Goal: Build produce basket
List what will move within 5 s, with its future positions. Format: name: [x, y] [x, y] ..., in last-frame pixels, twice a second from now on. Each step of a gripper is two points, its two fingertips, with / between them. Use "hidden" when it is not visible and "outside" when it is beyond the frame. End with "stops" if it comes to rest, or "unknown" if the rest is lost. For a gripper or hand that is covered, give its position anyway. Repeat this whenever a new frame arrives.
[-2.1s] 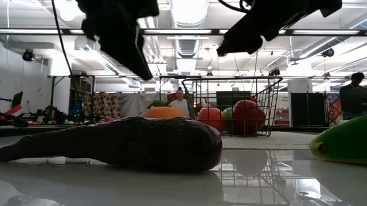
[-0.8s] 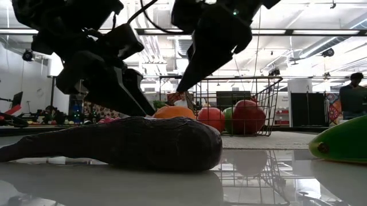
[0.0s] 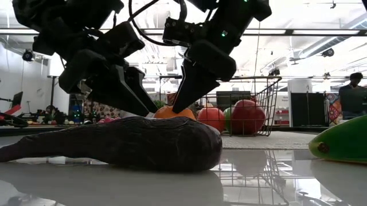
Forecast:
orange fruit: [175, 124] [175, 124] [180, 124] [185, 124] [189, 125] [190, 124] [196, 94] [209, 38] [228, 79] [231, 100] [231, 111]
robot's left gripper: [158, 111]/[149, 113] [157, 100]/[143, 99] [169, 105]/[168, 109] [177, 110]/[177, 110] [175, 106]/[175, 106] [172, 105]/[172, 105] [171, 59]/[171, 59] outside [159, 20]/[159, 20] [160, 23]/[160, 23] [160, 23]/[160, 23]
robot's right gripper: [174, 117]/[175, 110] [180, 106]/[179, 103] [215, 46]/[209, 56] [213, 61]/[211, 70] [185, 103]/[192, 102] [183, 127]/[192, 120] [187, 102]/[192, 103] [207, 10]/[212, 26] [222, 77]/[234, 78] [226, 100]/[240, 97] [222, 88]/[236, 86]

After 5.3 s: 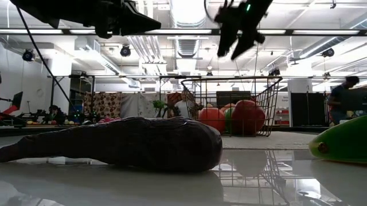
long dark purple eggplant: [123, 144] [123, 144] [123, 144] [123, 144] [123, 144] [123, 144] [159, 86] [195, 29] [190, 11] [190, 6] [190, 5]
robot's left gripper: [160, 23]/[160, 23] [161, 17]/[161, 17] [161, 6]/[161, 6] [156, 2]/[156, 2] [123, 60]/[122, 59] [113, 132]/[77, 126] [88, 147]/[72, 147] [170, 49]/[167, 48] [201, 11]/[200, 12] outside outside
robot's right gripper: [219, 59]/[231, 61] [232, 4]/[233, 22] [229, 0]/[219, 22] [245, 23]/[229, 39] [250, 21]/[232, 37] [255, 21]/[234, 40] [254, 24]/[234, 42] outside/[238, 7] outside outside outside

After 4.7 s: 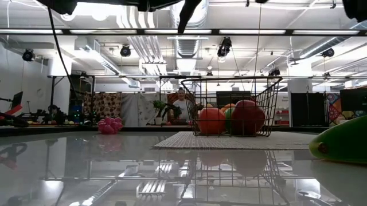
long dark purple eggplant: [190, 5] [189, 5] [211, 22] [220, 38] [218, 62] [214, 85] [211, 98] [204, 108] stops
robot's left gripper: outside outside [195, 5]/outside [192, 14]/[193, 10] [192, 17]/[195, 13] [192, 17]/[195, 13] [192, 16]/[195, 12] [192, 17]/[195, 13] [190, 21]/[194, 18] [174, 38]/[183, 37] [128, 99]/[142, 99]
robot's right gripper: outside outside outside [214, 25]/[218, 25] [210, 57]/[215, 59] [208, 66]/[213, 68] [202, 77]/[209, 79] [199, 68]/[210, 71] [213, 53]/[221, 55] [249, 33]/[250, 40] [256, 31]/[256, 39]

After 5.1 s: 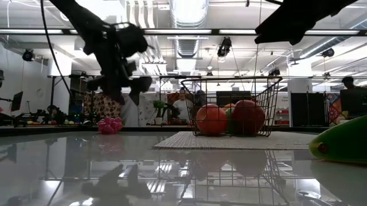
pink grape bunch: [110, 125] [110, 125] [108, 125] [117, 115] [131, 104] [163, 90] [196, 76] [224, 73] [221, 87] [224, 103] [224, 103]
robot's left gripper: [126, 105]/[139, 105] [120, 119]/[131, 121] [116, 126]/[126, 129] [122, 129]/[123, 129] [137, 89]/[137, 89] [177, 22]/[177, 22] [211, 33]/[211, 33] [233, 53]/[233, 53] [230, 68]/[231, 68] [227, 64]/[233, 63] [215, 7]/[219, 4]
robot's right gripper: [256, 32]/[256, 40] [255, 36]/[255, 43] [255, 39]/[255, 46] [255, 40]/[255, 48] [257, 48]/[258, 55] [262, 42]/[261, 49] [275, 39]/[271, 48] [274, 38]/[271, 48] [273, 39]/[271, 50] [276, 30]/[273, 46] outside/[297, 30]

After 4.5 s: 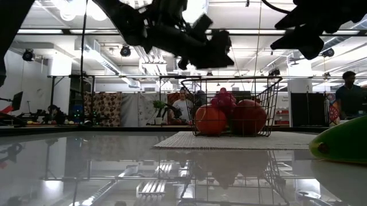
red bell pepper: hidden hidden hidden hidden hidden hidden hidden hidden [311, 25] [288, 53] [265, 80]
robot's left gripper: [227, 64]/[233, 63] [215, 7]/[219, 4] outside [185, 0]/outside stops
robot's right gripper: [276, 30]/[273, 46] outside/[297, 30] outside outside outside outside outside outside [280, 7]/[292, 28] [233, 50]/[244, 60] [234, 83]/[245, 89]

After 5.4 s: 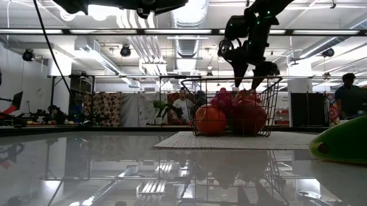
green melon slice: [351, 141] [351, 141] [351, 141] [351, 141] [351, 141] [351, 141] [351, 141] [348, 140] [335, 55] [293, 65] [251, 75]
robot's left gripper: [185, 0]/outside [185, 0]/outside outside outside outside outside outside outside outside outside outside
robot's right gripper: [237, 87]/[251, 90] [241, 75]/[253, 79] [253, 31]/[255, 45] [345, 11]/[304, 50] outside outside outside outside outside [262, 23]/[263, 29] [214, 53]/[217, 56]

